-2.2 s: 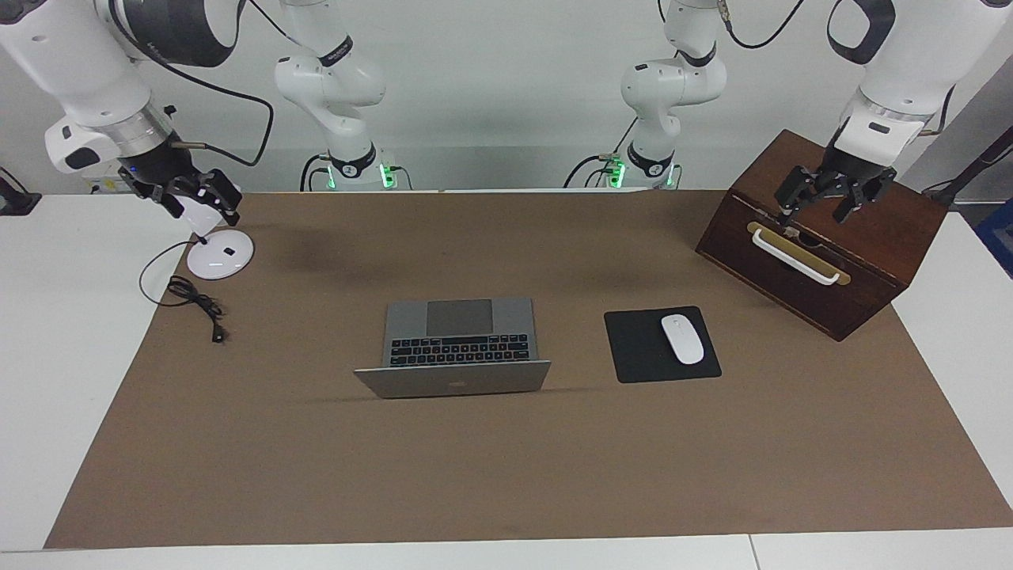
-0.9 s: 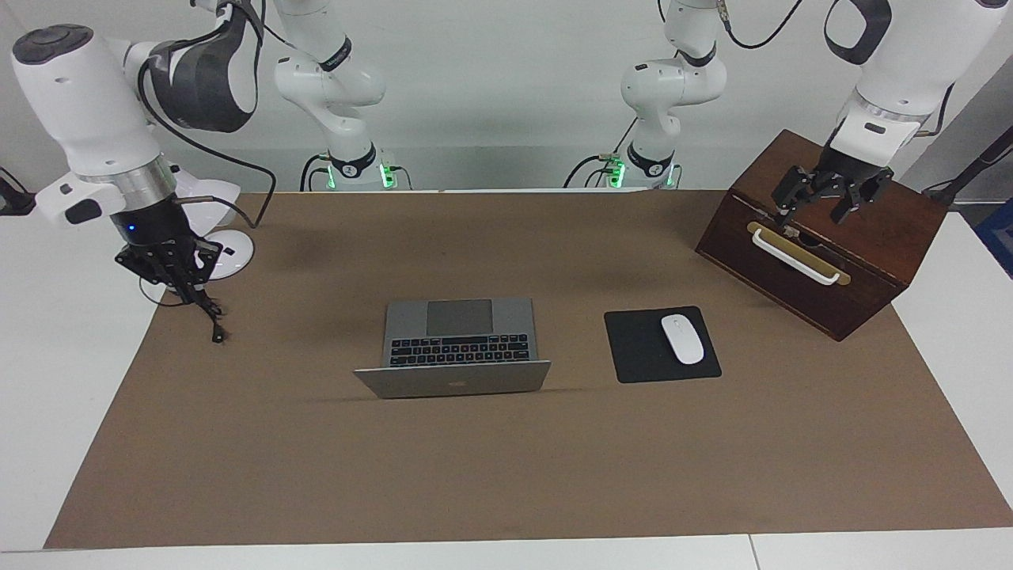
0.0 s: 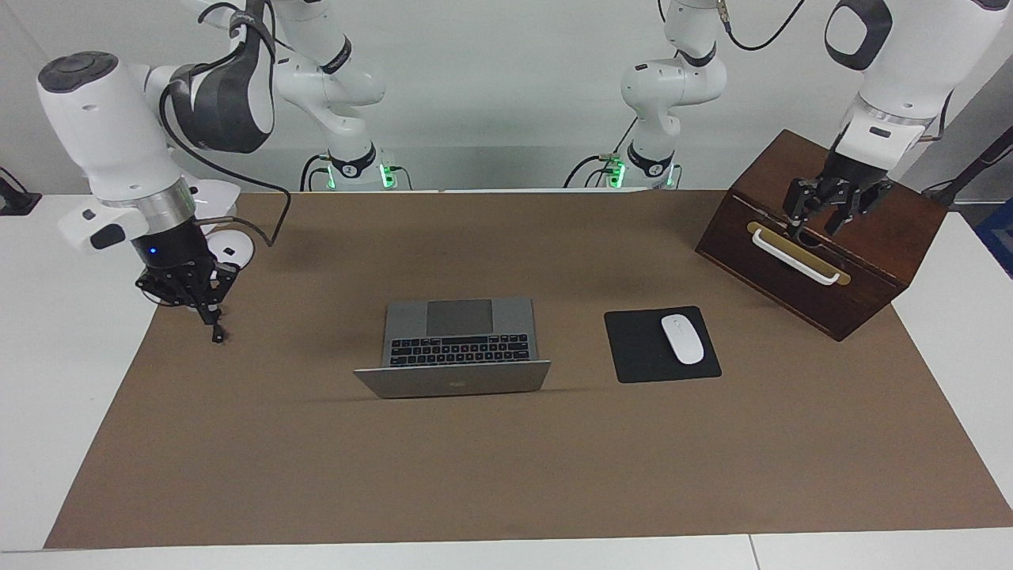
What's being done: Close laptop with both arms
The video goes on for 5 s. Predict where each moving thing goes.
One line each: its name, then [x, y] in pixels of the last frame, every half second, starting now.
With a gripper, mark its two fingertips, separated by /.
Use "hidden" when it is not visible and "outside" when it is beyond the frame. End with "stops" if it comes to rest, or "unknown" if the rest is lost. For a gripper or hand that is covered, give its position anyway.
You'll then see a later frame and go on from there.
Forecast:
robot's left gripper: [795, 236]/[821, 234] [815, 243]/[816, 243] [766, 267]/[766, 267] [678, 271]/[678, 271] [609, 261]/[609, 261] [558, 273]/[559, 273] [540, 286]/[541, 286] [539, 300]/[539, 300] [532, 314]/[532, 314] [525, 317]/[525, 317] [522, 316]/[523, 316]
robot's right gripper: [210, 333]/[211, 333] [249, 375]/[249, 374] [265, 385]/[266, 385] [255, 377]/[256, 377] [269, 371]/[270, 371] [351, 394]/[352, 394] [411, 383]/[411, 383] [407, 389]/[407, 389] [397, 410]/[397, 410] [421, 410]/[421, 410] [428, 407]/[428, 407]

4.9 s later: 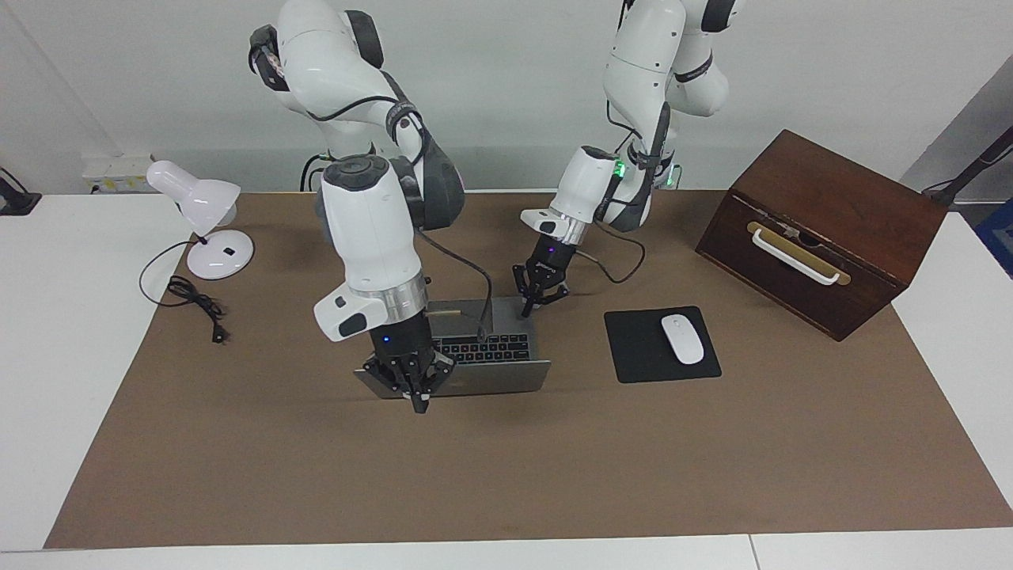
robot's right gripper: [426, 408]/[427, 408] [436, 392]/[437, 392] [461, 358]/[461, 358] [478, 334]/[479, 334] [483, 326]/[483, 326] [492, 322]/[493, 322] [499, 316]/[500, 316] stops

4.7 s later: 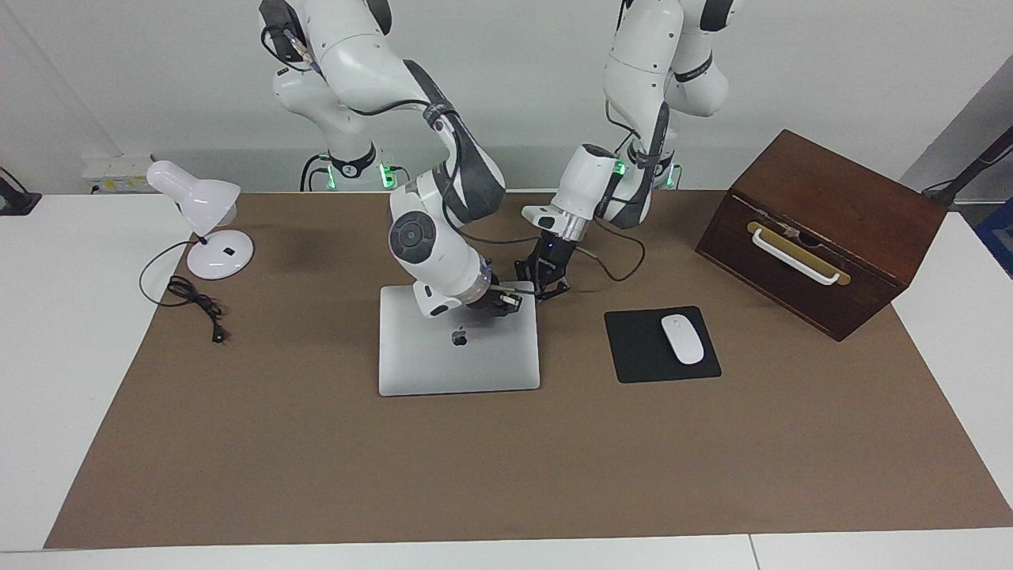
robot's left gripper: [526, 312]/[526, 312] [526, 312]/[526, 312] [526, 312]/[526, 312] [526, 312]/[527, 312] [543, 309]/[543, 309] [577, 264]/[577, 265] [631, 223]/[632, 223] [677, 214]/[714, 219] [723, 211]/[773, 212] [766, 205]/[818, 203] [779, 214]/[833, 213]
robot's right gripper: [505, 312]/[506, 312] [503, 312]/[503, 312] [479, 313]/[479, 313] [487, 310]/[487, 310] [488, 312]/[488, 312] [432, 339]/[432, 339] [351, 349]/[351, 349] [294, 312]/[314, 309] [244, 255]/[299, 250] [224, 211]/[278, 212] [233, 199]/[284, 202]

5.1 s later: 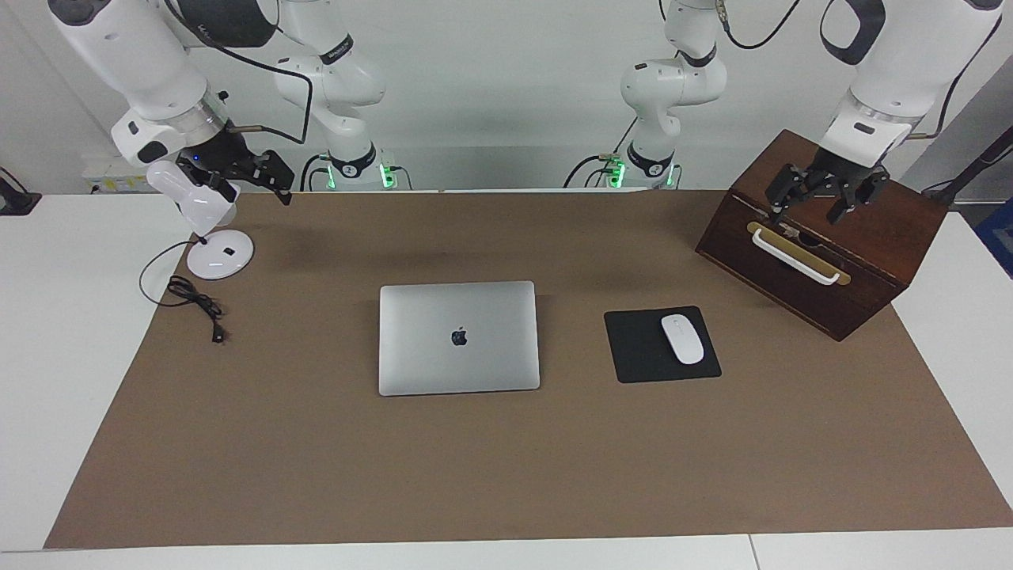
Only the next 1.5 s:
robot's right gripper: [237, 199]/[287, 201] [231, 195]/[280, 199] [218, 189]/[267, 195] [210, 181]/[258, 187]

